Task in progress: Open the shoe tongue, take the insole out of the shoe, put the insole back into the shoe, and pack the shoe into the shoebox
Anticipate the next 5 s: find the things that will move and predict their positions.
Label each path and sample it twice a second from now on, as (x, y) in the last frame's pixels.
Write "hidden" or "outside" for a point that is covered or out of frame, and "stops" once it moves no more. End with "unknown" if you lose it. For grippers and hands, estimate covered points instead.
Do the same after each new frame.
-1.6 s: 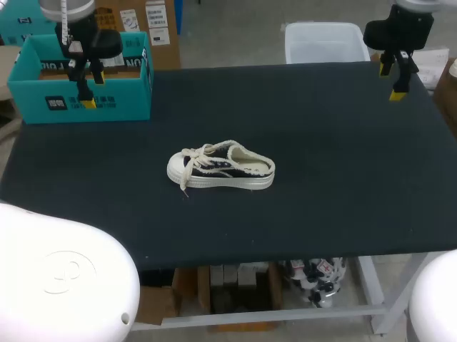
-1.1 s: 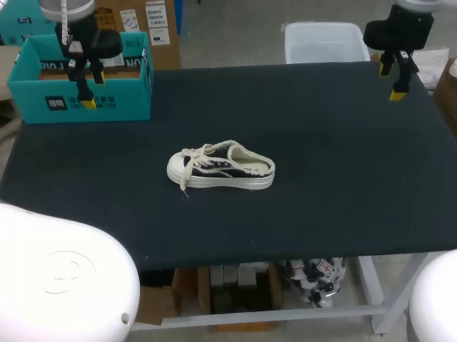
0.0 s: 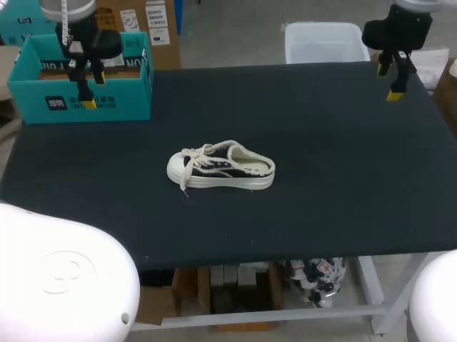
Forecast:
robot's left gripper: (97, 90) (112, 103) (130, 108) (134, 108) (157, 115) (162, 119) (177, 126) (183, 134) (184, 136) (185, 138) (186, 139)
robot's right gripper: (386, 83) (355, 99) (326, 121) (325, 124) (297, 138) (291, 154) (284, 164) (276, 168) (268, 170) (265, 173) (261, 174)

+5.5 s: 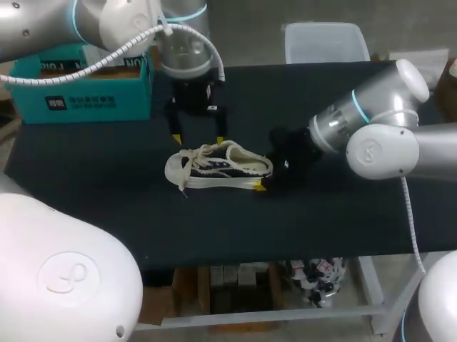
robot's left gripper: (199, 138) (219, 140) (223, 145) (223, 149) (217, 144) (193, 142) (181, 143) (186, 132) (211, 122) (215, 121) (225, 134)

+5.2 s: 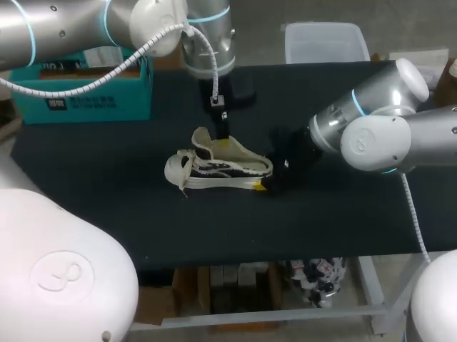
robot's left gripper: (225, 139) (226, 155) (222, 166) (224, 171) (226, 172) (227, 172) (228, 172) (231, 172) (230, 167) (232, 164) (233, 163)

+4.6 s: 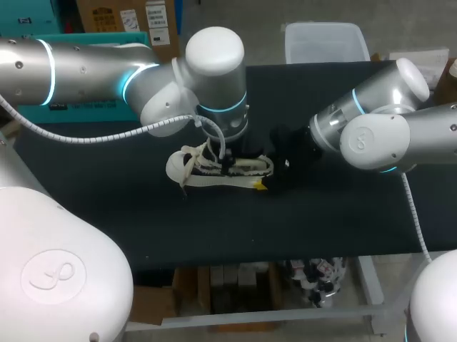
blue and cream insole: (221, 168) (221, 167) (222, 166) (224, 163) (225, 154) (226, 145) (221, 134) (214, 122) (208, 110) (192, 109) (183, 105)
robot's left gripper: (233, 164) (233, 163) (236, 158) (240, 151) (238, 142) (234, 131) (238, 123) (229, 108) (206, 100) (183, 101) (167, 104)
robot's right gripper: (262, 174) (262, 174) (262, 174) (262, 174) (262, 174) (262, 174) (270, 167) (278, 144) (261, 132) (243, 134) (233, 140)

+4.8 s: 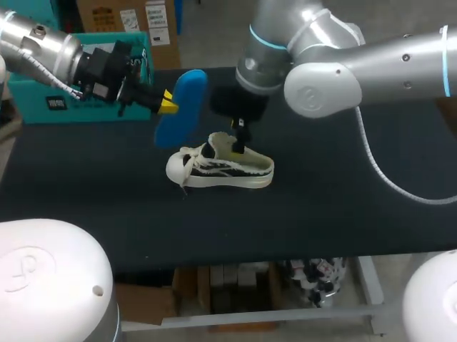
black and cream canvas shoe: (220, 165) (230, 160) (240, 156) (251, 152) (261, 152) (262, 161) (255, 164) (255, 166) (258, 168) stops
blue and cream insole: (181, 110) (184, 97) (188, 85) (191, 73) (199, 56) (208, 52) (202, 52) (202, 55) (201, 58) (199, 61) (198, 86)
robot's left gripper: (173, 103) (165, 102) (172, 90) (180, 64) (186, 46) (194, 43) (188, 43) (190, 46) (189, 46) (185, 52) (182, 82)
robot's right gripper: (236, 138) (231, 140) (244, 135) (262, 133) (273, 133) (275, 143) (269, 147) (266, 155) (271, 153) (278, 148) (283, 143)

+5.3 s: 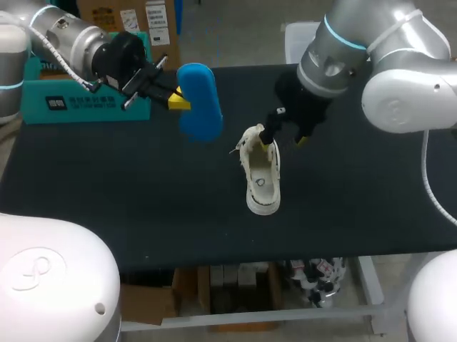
blue and cream insole: (201, 103) (201, 102) (210, 123) (222, 143) (233, 152) (241, 157) (248, 162) (251, 165) (253, 167) (253, 169) (255, 180)
robot's left gripper: (187, 98) (188, 97) (197, 116) (210, 136) (223, 146) (227, 150) (238, 156) (242, 159) (242, 162) (242, 163) (233, 164)
robot's right gripper: (284, 142) (284, 141) (291, 137) (298, 148) (302, 156) (297, 156) (290, 168) (280, 173) (274, 170) (272, 171) (270, 174)

